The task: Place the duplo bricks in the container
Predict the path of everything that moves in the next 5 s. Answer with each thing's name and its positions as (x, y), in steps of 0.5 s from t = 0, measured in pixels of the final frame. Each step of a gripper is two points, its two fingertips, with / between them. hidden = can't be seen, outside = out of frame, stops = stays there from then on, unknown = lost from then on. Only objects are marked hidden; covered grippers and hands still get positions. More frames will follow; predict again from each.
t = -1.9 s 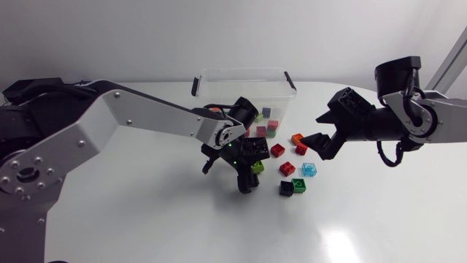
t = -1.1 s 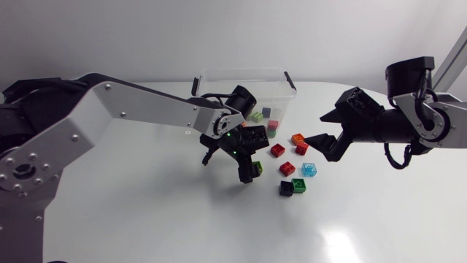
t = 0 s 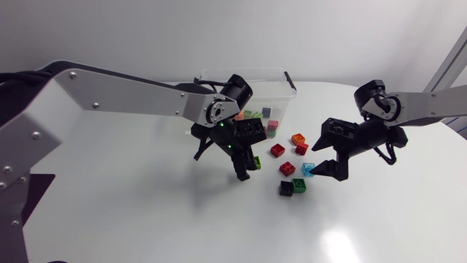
lime green duplo brick: (254, 164) (247, 122) (240, 90) (232, 74) (229, 111) hidden hidden hidden (224, 114) (224, 114) hidden
translucent blue duplo brick: (309, 169) (308, 170) (307, 161) (305, 134) (276, 78) (260, 74) hidden hidden (251, 125) (251, 125) hidden
black duplo brick: (287, 188) (287, 188) (287, 188) (287, 188) (287, 188) (287, 188) (287, 188) (287, 188) (287, 188) (286, 188) (273, 158)
dark green duplo brick: (298, 186) (298, 186) (298, 186) (298, 186) (298, 186) (298, 186) (298, 186) (298, 186) (298, 186) (298, 187) (300, 161)
robot's left gripper: (252, 164)/(254, 173) (245, 128)/(248, 137) (238, 80)/(244, 88) (227, 72)/(237, 81) (215, 52)/(237, 70) (240, 110)/(253, 141) (264, 163)/(268, 196) (272, 171)/(276, 201) (282, 177)/(285, 204) (285, 186)/(286, 199) (273, 175)/(274, 185)
robot's right gripper: (308, 177)/(311, 154) (307, 183)/(307, 164) (310, 183)/(309, 175) (303, 146)/(304, 137) (274, 90)/(278, 83) (257, 83)/(263, 77) (287, 93)/(304, 78) (310, 183)/(313, 157) (302, 202)/(302, 178) (294, 201)/(294, 188) (299, 180)/(299, 171)

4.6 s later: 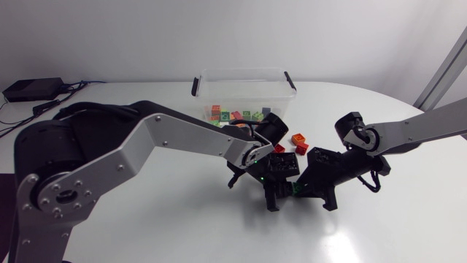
black duplo brick: (286, 188) (269, 150) (250, 72) (253, 95) (256, 117) hidden hidden hidden hidden hidden (257, 121)
dark green duplo brick: (298, 188) (301, 154) (282, 80) (274, 97) (266, 114) hidden hidden hidden hidden hidden (265, 117)
red duplo brick: hidden (287, 169) (287, 169) (287, 169) (287, 169) (288, 169) (289, 169) (290, 170) hidden hidden (227, 58)
red duplo brick: (301, 148) hidden (301, 148) (301, 148) (301, 148) (301, 148) (301, 148) (301, 148) (299, 143) (290, 114) (280, 85)
robot's left gripper: (285, 188)/(286, 199) (270, 151)/(272, 161) (248, 76)/(255, 82) (236, 73)/(248, 81) (250, 79)/(271, 97) (270, 139)/(286, 161) (275, 154)/(290, 176) (278, 157)/(292, 177) (280, 164)/(286, 172) (267, 114)/(274, 123) (236, 67)/(244, 74)
robot's right gripper: (295, 199)/(295, 191) (296, 164)/(297, 156) (275, 89)/(280, 83) (259, 87)/(269, 80) (287, 85)/(306, 73) (313, 122)/(331, 111) (305, 148)/(320, 137) (296, 156)/(310, 145) (297, 154)/(301, 151) (306, 123)/(311, 120) (280, 83)/(285, 80)

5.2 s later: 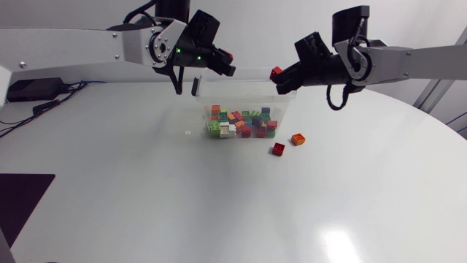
black duplo brick: (257, 121) (250, 120) (248, 120) hidden hidden hidden hidden hidden hidden (248, 120) (248, 119)
red duplo brick: (227, 58) (224, 113) (224, 126) (224, 126) (224, 126) hidden hidden hidden hidden (224, 126) (224, 127)
red duplo brick: (277, 74) (270, 111) hidden hidden hidden hidden hidden hidden hidden (268, 121) (268, 121)
orange duplo brick: (298, 139) (298, 139) (298, 139) (298, 139) (298, 139) (297, 138) (297, 137) (290, 116) (282, 89) (273, 62) (262, 98)
robot's left gripper: (224, 59)/(232, 64) (219, 66)/(238, 78) (257, 97)/(280, 117) (260, 142)/(282, 159) (262, 145)/(284, 157) (267, 149)/(287, 160) (274, 151)/(284, 157) (274, 150)/(284, 156) (262, 88)/(275, 93) (227, 64)/(237, 67) (219, 81)/(227, 84)
robot's right gripper: (271, 83)/(276, 80) (260, 86)/(276, 77) (305, 98)/(325, 88) (310, 123)/(330, 113) (297, 143)/(315, 134) (293, 145)/(307, 137) (293, 142)/(299, 139) (308, 127)/(315, 123) (302, 94)/(310, 90) (268, 70)/(276, 66) (260, 77)/(267, 74)

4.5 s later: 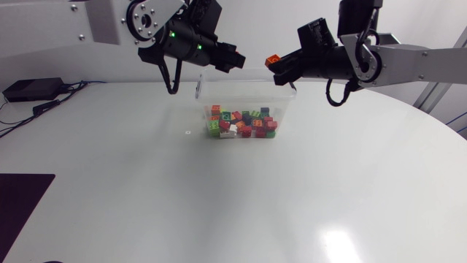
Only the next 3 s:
dark red duplo brick: hidden hidden (226, 110) (231, 117) (237, 123) stops
orange duplo brick: (273, 62) (262, 98) (253, 127) stops
robot's left gripper: (227, 64)/(237, 67) (219, 81)/(227, 84) (196, 66)/(217, 75) (137, 55)/(165, 71) (75, 78)/(115, 101) (58, 123)/(102, 141) (60, 156)/(102, 162)
robot's right gripper: (268, 70)/(276, 66) (260, 77)/(267, 74) (265, 75)/(285, 64) (337, 67)/(372, 52) (385, 101)/(431, 87) (380, 140)/(429, 129) (367, 160)/(410, 157)

